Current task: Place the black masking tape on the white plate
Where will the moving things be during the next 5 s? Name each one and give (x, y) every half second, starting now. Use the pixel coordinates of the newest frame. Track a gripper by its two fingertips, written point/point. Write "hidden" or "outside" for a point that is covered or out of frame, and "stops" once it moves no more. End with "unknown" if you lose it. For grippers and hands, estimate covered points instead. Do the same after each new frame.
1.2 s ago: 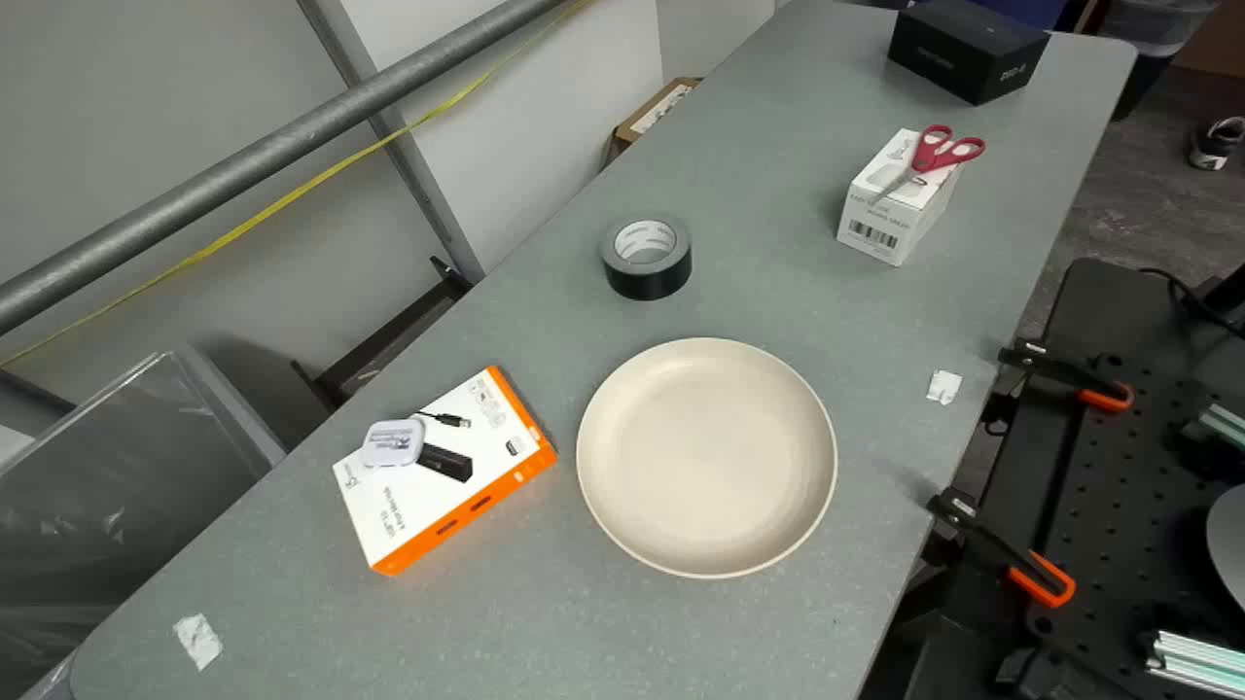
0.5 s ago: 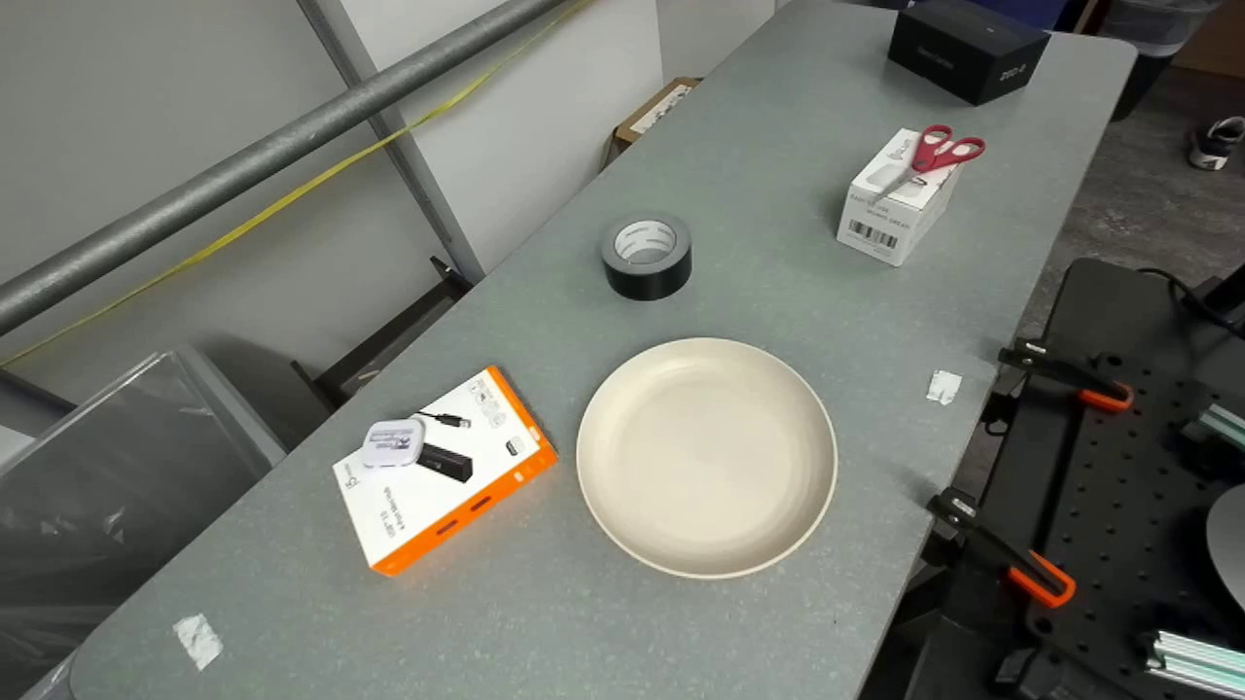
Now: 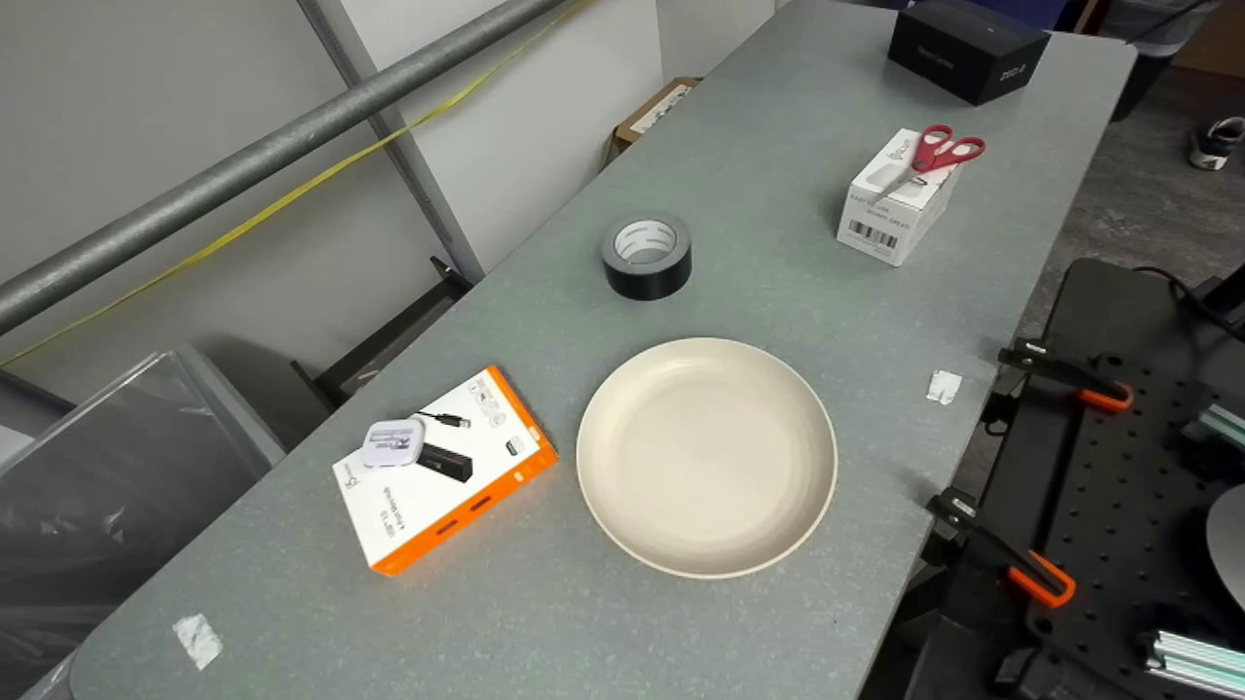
black tape roll: (646, 257) (646, 257) (646, 257) (646, 257) (646, 257) (646, 257) (646, 257) (631, 252) (615, 247) (600, 263) (601, 289)
black robot gripper: outside outside (683, 92)/(740, 56) (597, 195)/(660, 154) (592, 215)/(653, 174) (596, 254)/(652, 215) (601, 294)/(650, 255) (590, 289)/(623, 261) (578, 276)/(591, 262) (565, 296)/(578, 280) (569, 326)/(583, 308)

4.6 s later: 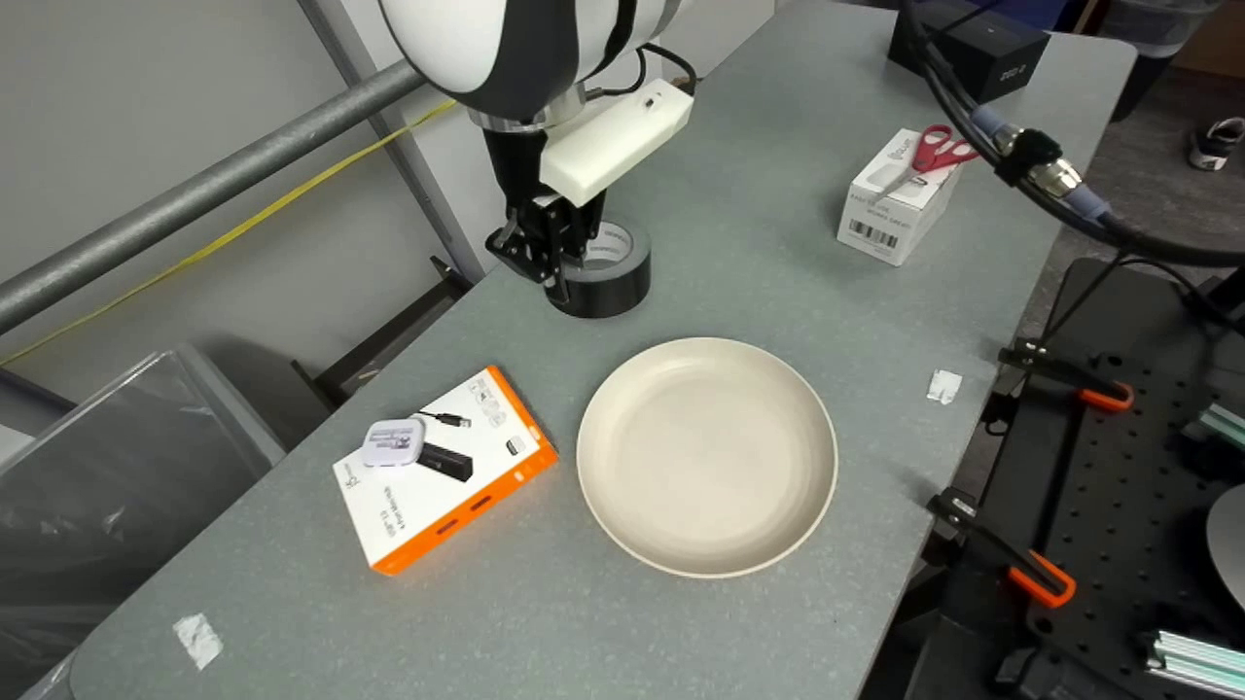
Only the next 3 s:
black tape roll: (597, 266) (602, 294) (605, 311) hidden hidden hidden hidden
black robot gripper: (562, 299)/(576, 284) (571, 332)/(584, 314) (591, 379)/(604, 359) (628, 445)/(642, 427) (655, 497)/(672, 476) (650, 507)/(685, 471) (644, 515)/(702, 457)

